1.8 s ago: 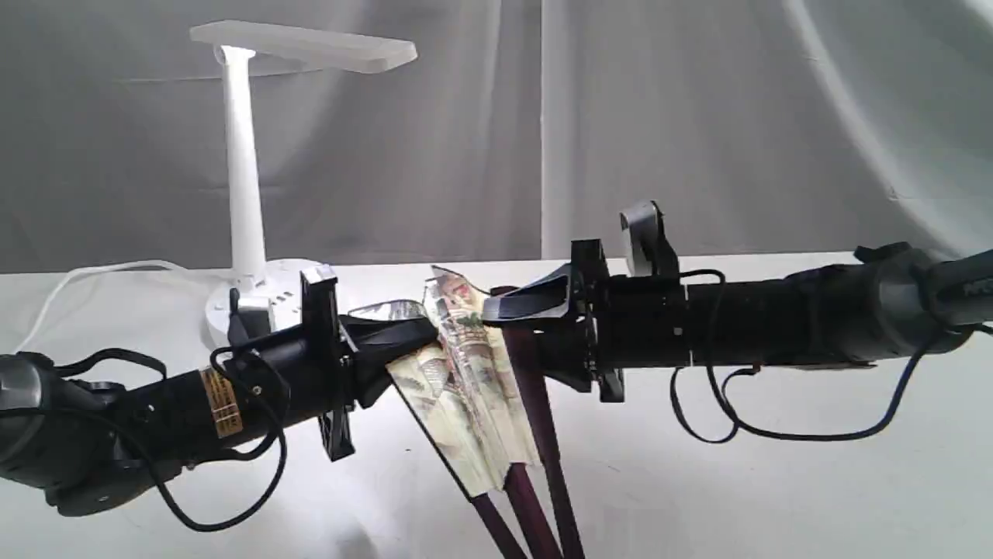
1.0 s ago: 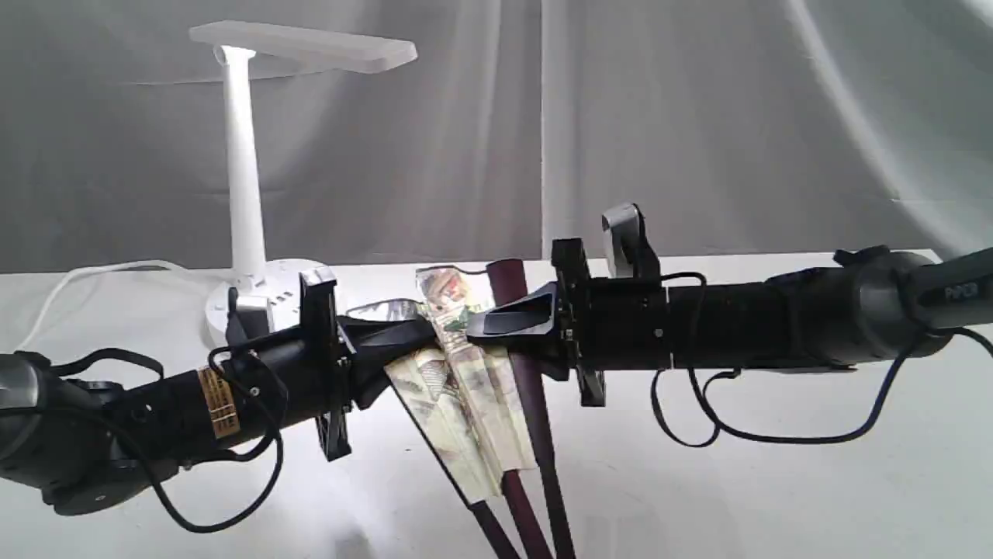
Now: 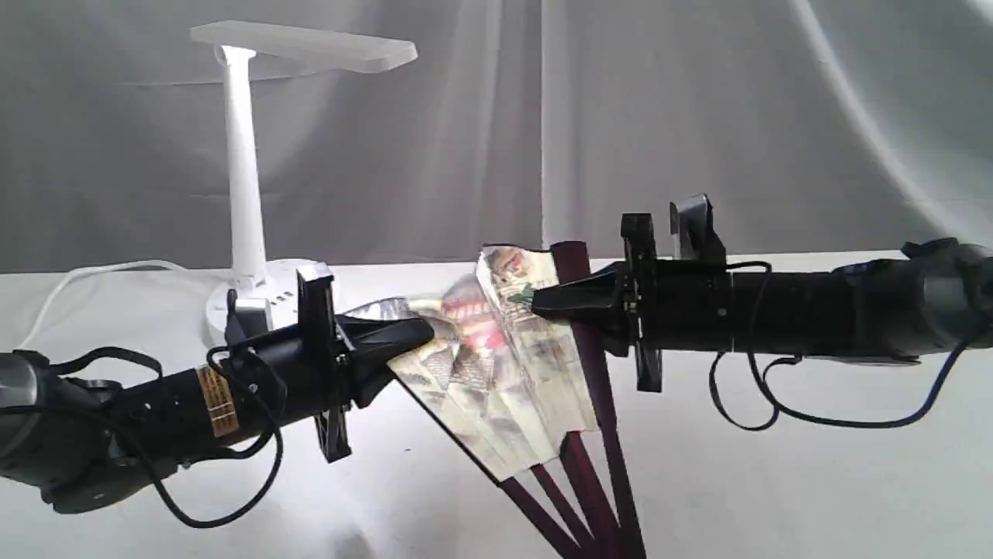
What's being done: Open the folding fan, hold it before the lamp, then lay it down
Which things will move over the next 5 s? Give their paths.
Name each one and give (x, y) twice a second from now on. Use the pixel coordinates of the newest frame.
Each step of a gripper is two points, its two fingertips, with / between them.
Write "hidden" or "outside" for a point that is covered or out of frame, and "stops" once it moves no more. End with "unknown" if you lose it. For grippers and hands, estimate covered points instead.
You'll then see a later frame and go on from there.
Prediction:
painted folding fan: (511, 390) (515, 365) (522, 344) (532, 328) (543, 312) (555, 304) (568, 299) (581, 293) (571, 264) (515, 188) (503, 154)
robot's left gripper: (433, 336)/(433, 335) (392, 330)/(392, 329) (351, 320)/(351, 320) (324, 319)/(324, 318) (309, 319)/(309, 318) (307, 317)/(307, 316) (314, 318)/(314, 317) (319, 320)/(319, 318) (307, 307)/(307, 306) (244, 215)/(243, 214) (222, 163)/(222, 161)
robot's right gripper: (533, 307)/(535, 311) (592, 278)/(592, 282) (662, 261)/(662, 264) (711, 260)/(711, 263) (749, 266)/(750, 269) (795, 295)/(794, 298) (827, 294)/(826, 298) (837, 295)/(837, 299) (821, 269)/(821, 272) (779, 197)/(778, 201) (785, 160)/(784, 163)

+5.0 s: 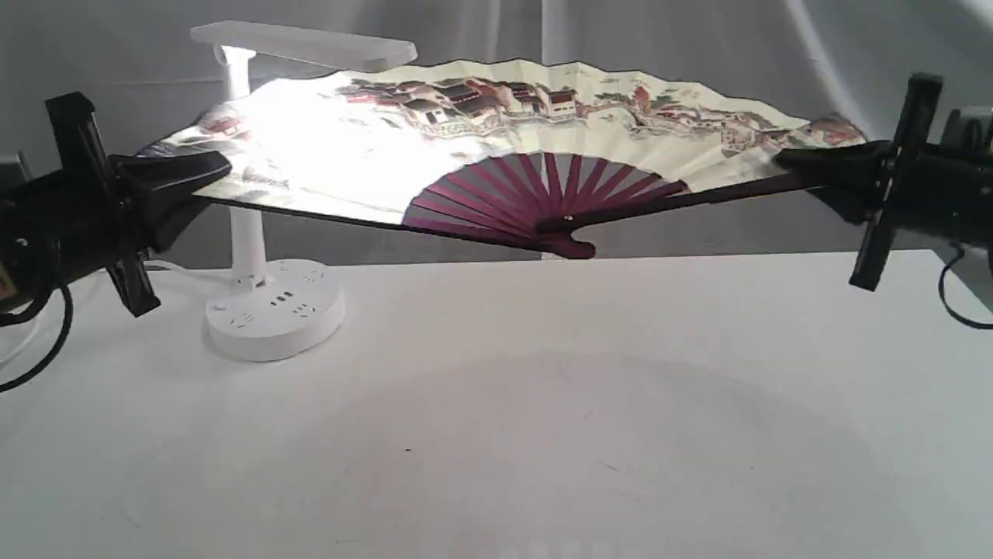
painted folding fan: (503, 154) (509, 142) (516, 143) (526, 229) (542, 324) (561, 393) (548, 417) (531, 427) stops
robot's left gripper: (222, 163)/(222, 161) (215, 165)/(215, 163) (217, 168)/(217, 167) (230, 256)/(230, 255) (266, 396)/(266, 395) (285, 440)/(285, 439) (284, 448)/(284, 445) (273, 482)/(281, 396) (133, 456)/(144, 367) (109, 383)/(115, 339) (150, 367)/(150, 367)
robot's right gripper: (785, 160)/(784, 163) (793, 127)/(792, 131) (793, 127)/(792, 131) (784, 211)/(784, 215) (804, 322)/(805, 325) (823, 396)/(824, 400) (832, 416)/(846, 449) (825, 366)/(860, 457) (828, 319)/(854, 396) (825, 311)/(860, 322) (875, 326)/(893, 320)

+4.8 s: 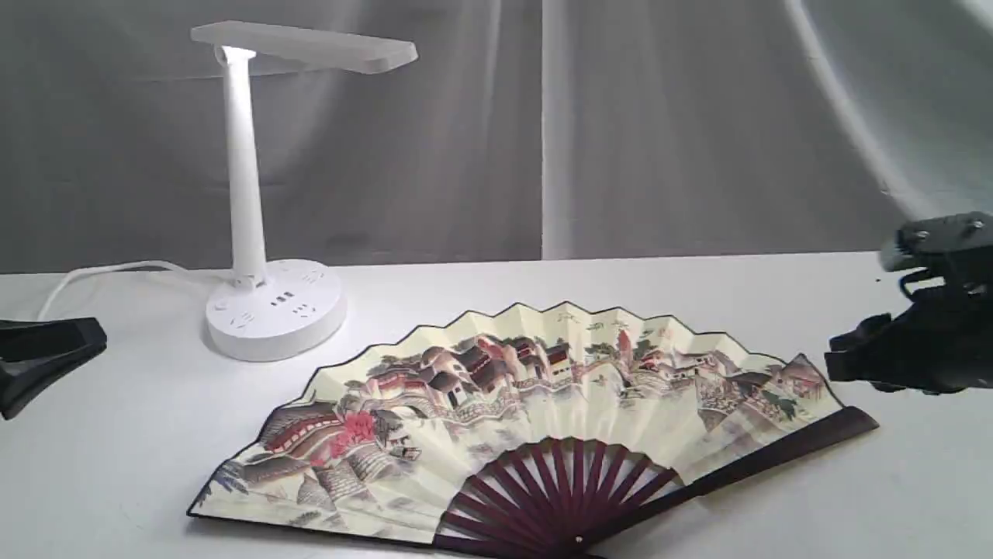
robot's left gripper: (103, 328)/(103, 327) (177, 386)/(177, 386) (226, 386)/(227, 386) (224, 385)/(224, 385) (138, 413)/(138, 413) (298, 394)/(298, 394) outside outside outside outside outside
robot's right gripper: (828, 351)/(867, 343) (890, 338)/(890, 338) (598, 326)/(598, 326) (798, 432)/(798, 432) (839, 416)/(839, 416) (818, 446)/(818, 446) (808, 443)/(808, 443) (807, 442)/(807, 442) (806, 442)/(806, 442) (805, 433)/(805, 433) (919, 342)/(919, 342)

